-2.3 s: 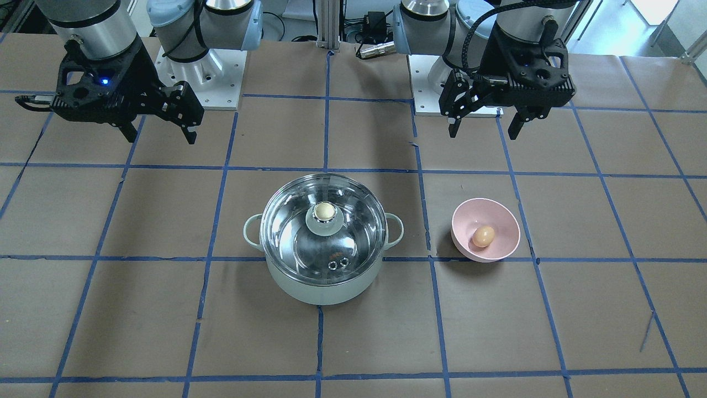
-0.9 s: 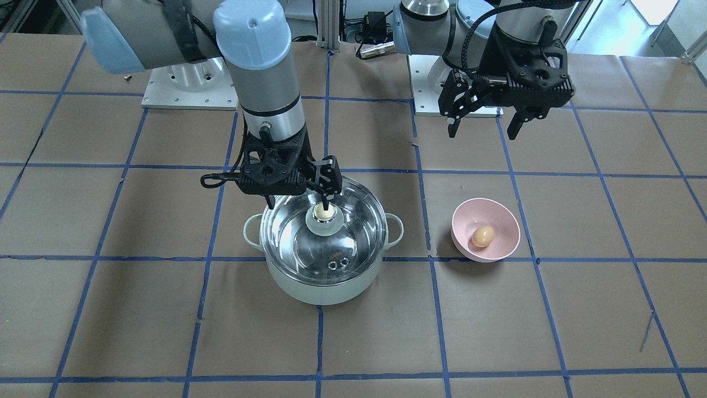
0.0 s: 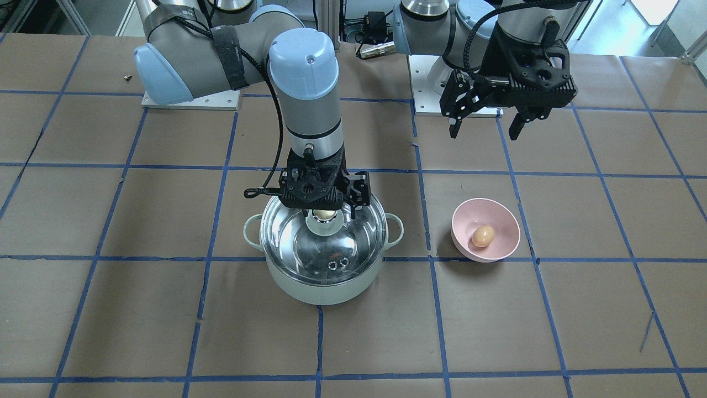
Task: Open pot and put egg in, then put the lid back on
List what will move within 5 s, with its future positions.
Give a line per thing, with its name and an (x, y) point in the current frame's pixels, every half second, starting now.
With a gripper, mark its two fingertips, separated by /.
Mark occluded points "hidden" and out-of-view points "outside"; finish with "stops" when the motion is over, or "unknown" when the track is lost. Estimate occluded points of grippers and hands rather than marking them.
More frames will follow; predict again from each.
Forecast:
glass pot lid with knob: (324, 228) (322, 228) (320, 229) (262, 209) (205, 189) (173, 178) stops
robot's left gripper: (508, 139)/(454, 137) (508, 139)/(454, 137) (509, 142)/(456, 140) (529, 167)/(482, 170) (519, 207)/(478, 209) (508, 227)/(470, 229) (500, 229)/(463, 230) (496, 229)/(460, 229) stops
robot's right gripper: (352, 217)/(307, 214) (345, 218)/(313, 216) (334, 217)/(308, 217) (265, 196)/(236, 195) (189, 167)/(158, 166) (187, 162)/(156, 162) stops

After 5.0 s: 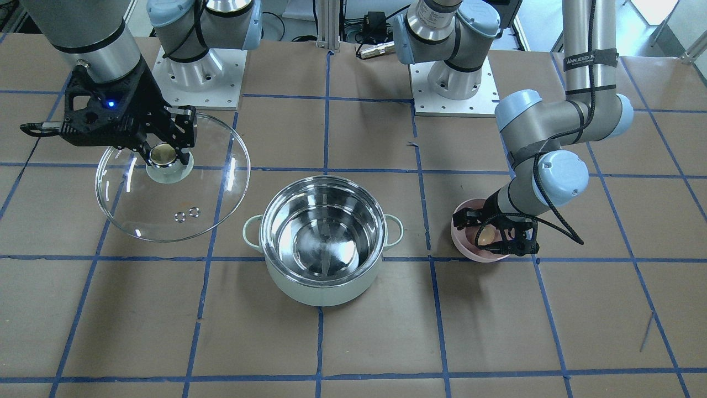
brown egg: (486, 235) (485, 235) (485, 236) (484, 237) (484, 238) (484, 239) (484, 239) (484, 239) (481, 240) (473, 234) (464, 228)
robot's left gripper: (493, 226)/(458, 226) (489, 225)/(458, 225) (489, 225)/(458, 225) (491, 228)/(459, 228) (494, 235)/(463, 236) (492, 236)/(461, 237) (491, 237)/(460, 237) (489, 237)/(461, 237) (484, 237)/(466, 238) (486, 239)/(468, 239) (501, 232)/(481, 232)

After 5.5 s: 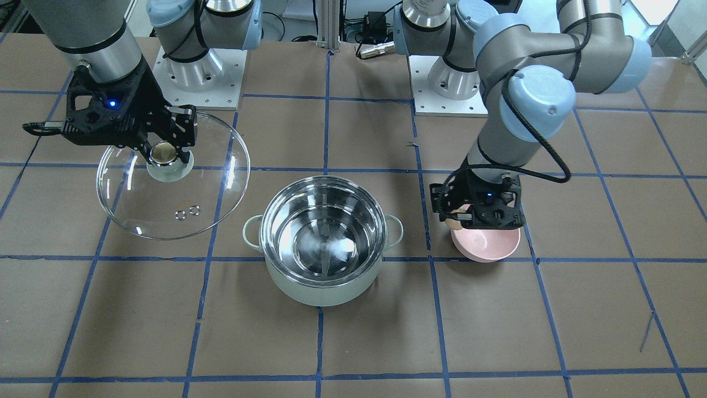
glass pot lid with knob: (173, 176) (166, 174) (162, 174) (158, 174) (155, 174) (159, 175) (172, 176) (193, 181) (251, 202) (309, 222) (329, 230)
brown egg: (455, 221) (370, 221) (332, 226) (329, 236) (325, 245) (324, 246) (328, 238) (333, 230) (341, 227) (348, 223) (351, 222)
robot's left gripper: (465, 218)/(442, 218) (371, 213)/(348, 213) (334, 226)/(312, 225) (331, 236)/(310, 235) (332, 235)/(312, 235) (333, 234)/(311, 234) (344, 220)/(305, 218) (386, 168)/(336, 168) (439, 137)/(387, 136) (482, 145)/(427, 143) (486, 149)/(432, 145)
robot's right gripper: (186, 161)/(155, 161) (181, 159)/(150, 159) (169, 160)/(139, 160) (165, 161)/(134, 160) (165, 160)/(135, 160) (167, 160)/(136, 160) (170, 160)/(140, 160) (211, 166)/(182, 165) (313, 183)/(286, 181) (341, 212)/(315, 211) (345, 217)/(320, 216)

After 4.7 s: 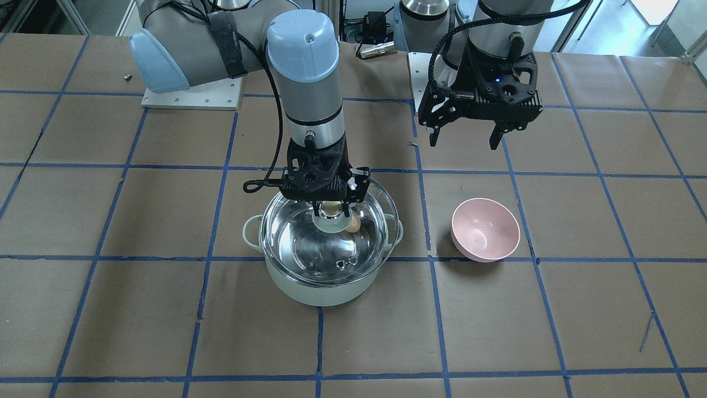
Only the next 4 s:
robot's right gripper: (345, 215)/(319, 214) (345, 217)/(320, 216) (343, 216)/(318, 215) (341, 217)/(316, 216) (340, 217)/(315, 216) (337, 218)/(312, 218) (335, 218)/(308, 218) (330, 214)/(290, 213) (254, 205)/(199, 200)

